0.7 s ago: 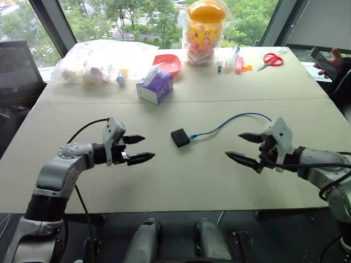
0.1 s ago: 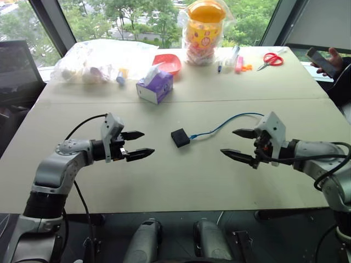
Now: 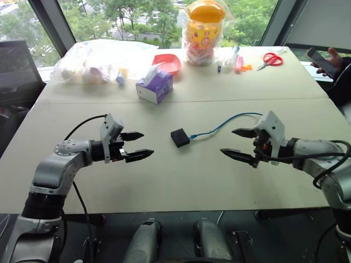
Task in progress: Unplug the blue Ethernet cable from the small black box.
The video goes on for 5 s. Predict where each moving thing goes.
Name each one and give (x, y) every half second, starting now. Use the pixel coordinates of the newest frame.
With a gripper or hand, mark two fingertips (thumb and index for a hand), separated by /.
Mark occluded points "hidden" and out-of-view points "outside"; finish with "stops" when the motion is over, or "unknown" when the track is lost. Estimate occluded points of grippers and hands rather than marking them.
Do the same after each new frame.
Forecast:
small black box: (180, 138) (180, 138) (180, 138) (177, 135) (176, 115) (169, 113) (166, 116) (164, 121) (159, 126) stops
blue Ethernet cable: (235, 117) (235, 117) (235, 117) (234, 117) (236, 113) (234, 115) (233, 118) (233, 122) (232, 129) stops
dark smartphone: (322, 62) (323, 65) (324, 66) (319, 65) (316, 64) (314, 65) (315, 65) (316, 66) (317, 66) stops
left gripper: (144, 135)/(154, 151) (145, 137)/(154, 155) (145, 139)/(154, 158) (141, 140)/(152, 158) (146, 127)/(156, 139) (166, 113)/(172, 122) (169, 115)/(173, 121) (167, 120)/(169, 125) (163, 125)/(163, 130) stops
right gripper: (231, 131)/(220, 150) (212, 125)/(207, 145) (194, 125)/(195, 144) (187, 133)/(187, 141) (187, 116)/(188, 120) (182, 112)/(182, 117) (179, 115)/(180, 121) (179, 118)/(180, 129) (180, 122)/(179, 149) (173, 126)/(169, 138) (173, 128)/(168, 137)
human hand: (331, 49)/(311, 64) (328, 51)/(312, 66) (328, 52)/(313, 68) (321, 59)/(307, 64) (317, 60)/(305, 63) (316, 60)/(304, 66) (316, 61)/(305, 67) (317, 61)/(306, 68) (320, 62)/(308, 68) stops

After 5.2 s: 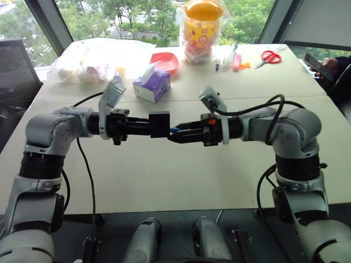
small black box: (160, 124) (160, 129) (159, 134) (159, 135) (159, 135) (159, 135) (159, 134) (155, 131) (166, 130) (175, 128) (176, 128)
blue Ethernet cable: (231, 130) (231, 133) (232, 136) (232, 138) (233, 139) (234, 142) (236, 142) (253, 142) (274, 123) (271, 118) (266, 118)
left gripper: (163, 123)/(163, 129) (163, 128)/(163, 134) (163, 132)/(163, 139) (163, 133)/(162, 140) (162, 133)/(162, 140) (163, 133)/(162, 140) (163, 132)/(163, 139) (159, 129)/(158, 136) (169, 128)/(170, 133) (177, 125)/(179, 130) (170, 129)/(177, 140)
right gripper: (174, 127)/(167, 138) (172, 131)/(168, 141) (172, 137)/(169, 145) (171, 137)/(169, 145) (170, 137)/(168, 145) (171, 138)/(169, 143) (172, 137)/(170, 142) (192, 146)/(190, 151) (217, 117)/(215, 121) (220, 110)/(218, 113) (228, 117)/(217, 122)

